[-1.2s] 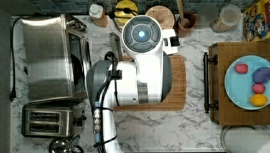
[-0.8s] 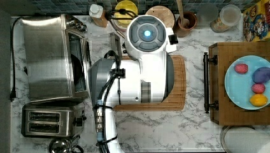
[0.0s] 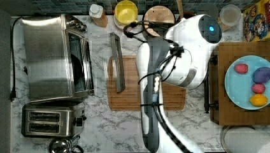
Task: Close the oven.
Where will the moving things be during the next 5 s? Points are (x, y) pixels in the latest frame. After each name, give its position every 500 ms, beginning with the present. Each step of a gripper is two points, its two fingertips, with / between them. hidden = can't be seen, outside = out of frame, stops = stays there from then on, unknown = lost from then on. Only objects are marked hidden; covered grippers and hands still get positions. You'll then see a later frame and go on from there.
gripper: (149, 54)/(146, 54) (153, 62)/(150, 62) (148, 55)/(146, 56) (132, 59)/(129, 60) (130, 62)/(127, 63) (127, 61)/(124, 62) (125, 63)/(122, 63) (124, 65)/(122, 65) (123, 65)/(120, 65) (113, 61)/(109, 62) (90, 50)/(86, 51)

